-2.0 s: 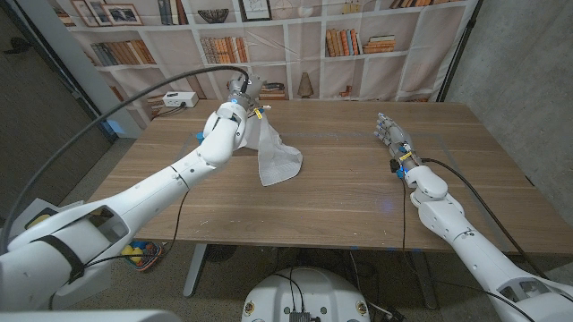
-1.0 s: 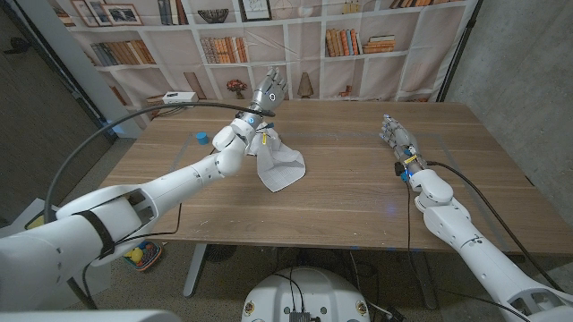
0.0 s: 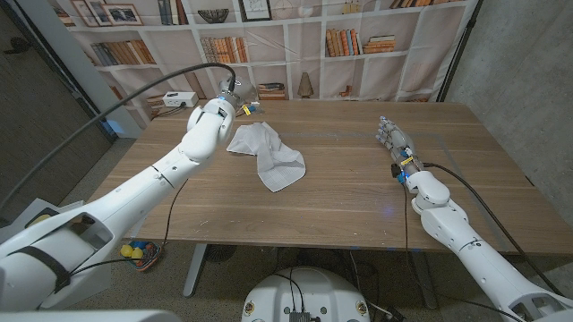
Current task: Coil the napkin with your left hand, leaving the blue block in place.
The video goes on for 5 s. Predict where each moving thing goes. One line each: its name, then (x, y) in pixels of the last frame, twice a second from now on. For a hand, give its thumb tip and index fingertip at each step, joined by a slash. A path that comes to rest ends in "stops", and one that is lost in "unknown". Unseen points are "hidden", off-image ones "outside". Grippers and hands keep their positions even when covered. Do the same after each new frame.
white cloth napkin: (270, 155) (270, 155) (270, 155) (270, 155) (270, 155) (270, 155) (270, 155) (268, 153) (267, 152) (266, 150) (260, 149)
left robot hand: (261, 113)/(255, 94) (271, 130)/(272, 104) (269, 148)/(286, 111) (266, 156)/(295, 123) (272, 165)/(302, 140) (272, 168)/(299, 152) (272, 171)/(296, 161) (272, 172)/(295, 159) (272, 174)/(294, 157) (271, 174)/(285, 164) (279, 167)/(287, 160)
right robot hand: (376, 137)/(380, 124) (376, 138)/(380, 125) (378, 143)/(381, 130) (381, 148)/(385, 134) (383, 148)/(387, 134) stops

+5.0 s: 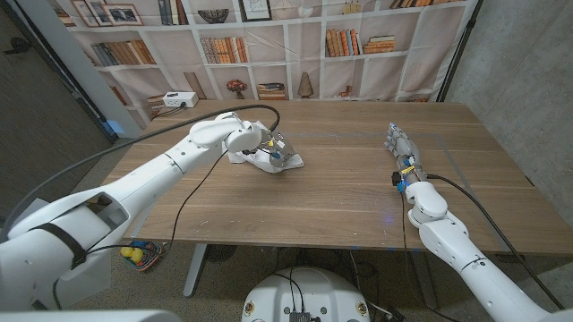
white cloth napkin: (260, 149) (257, 149) (255, 148) (253, 147) (250, 143) (245, 140) (240, 141) (239, 144) (239, 148) stops
left robot hand: (279, 167)/(287, 160) (278, 152)/(286, 147) (276, 137)/(285, 133) (272, 123)/(280, 120) (256, 110)/(260, 107) (240, 101)/(242, 97) (229, 101)/(231, 96) (231, 112)/(232, 106) (235, 124)/(237, 115) (238, 130)/(238, 113) (242, 112)/(235, 86)

